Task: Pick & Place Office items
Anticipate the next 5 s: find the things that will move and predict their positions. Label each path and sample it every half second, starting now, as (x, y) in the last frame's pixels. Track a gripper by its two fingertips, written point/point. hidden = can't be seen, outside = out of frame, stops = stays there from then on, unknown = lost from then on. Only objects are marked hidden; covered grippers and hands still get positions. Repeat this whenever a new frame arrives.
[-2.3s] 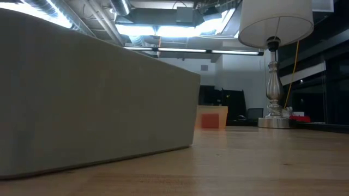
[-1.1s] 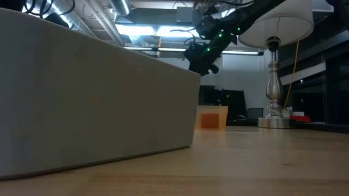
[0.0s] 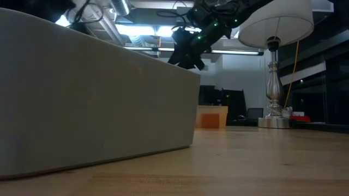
left gripper: (68, 68)/(87, 65) (87, 84)/(109, 82) (106, 106)/(128, 102) (115, 121)/(135, 118) (120, 124)/(134, 121) (124, 123)/(132, 121) (129, 76)/(138, 74) (150, 61)/(155, 58) (154, 88)/(160, 86) (153, 107)/(162, 105) (150, 106)/(163, 104)
right gripper: (162, 69)/(169, 73) (160, 65)/(165, 69) (158, 62)/(163, 65) (158, 59)/(162, 64) (157, 59)/(161, 64) (156, 58)/(160, 63) outside outside outside outside outside

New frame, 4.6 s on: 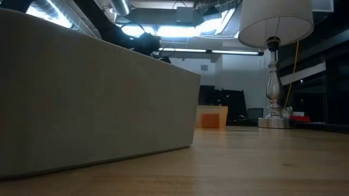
left gripper: (153, 110)/(162, 108) (149, 105)/(163, 103) (146, 100)/(164, 98) (143, 95)/(165, 93) (144, 96)/(165, 94) (145, 98)/(166, 96) (147, 102)/(167, 100) (149, 107)/(168, 105) (153, 110)/(169, 107) (158, 111)/(169, 109) (161, 120)/(170, 118)
right gripper: outside outside outside outside (296, 10)/(301, 11) (303, 16)/(312, 22) (295, 51)/(306, 58) (284, 64)/(298, 70) (281, 68)/(296, 73) (279, 71)/(294, 76) (279, 71)/(294, 76)

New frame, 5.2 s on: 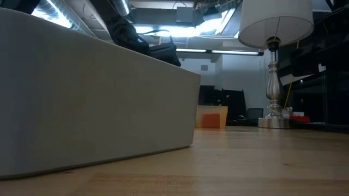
left gripper: (161, 123)/(170, 121) (165, 123)/(170, 121) (166, 105)/(176, 102) (170, 81)/(178, 78) (168, 92)/(181, 88) (197, 53)/(206, 42) outside outside outside (44, 57)/(63, 54) outside
right gripper: (279, 71)/(294, 76) (280, 71)/(295, 77) (280, 71)/(295, 77) (280, 72)/(295, 77) (280, 72)/(295, 77) (280, 72)/(296, 78) (280, 72)/(296, 78) (281, 71)/(296, 76) (281, 70)/(296, 74) (282, 71)/(296, 74) (283, 78)/(296, 79)

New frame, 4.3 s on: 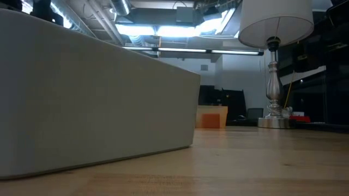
right gripper: (281, 69)/(297, 72) (282, 75)/(296, 77) (284, 82)/(296, 83) (285, 89)/(295, 88) (285, 90)/(296, 89) (299, 106)/(309, 112) (297, 96)/(308, 102) (299, 85)/(311, 93) (301, 74)/(315, 83) (302, 70)/(316, 79) (302, 70)/(316, 79)

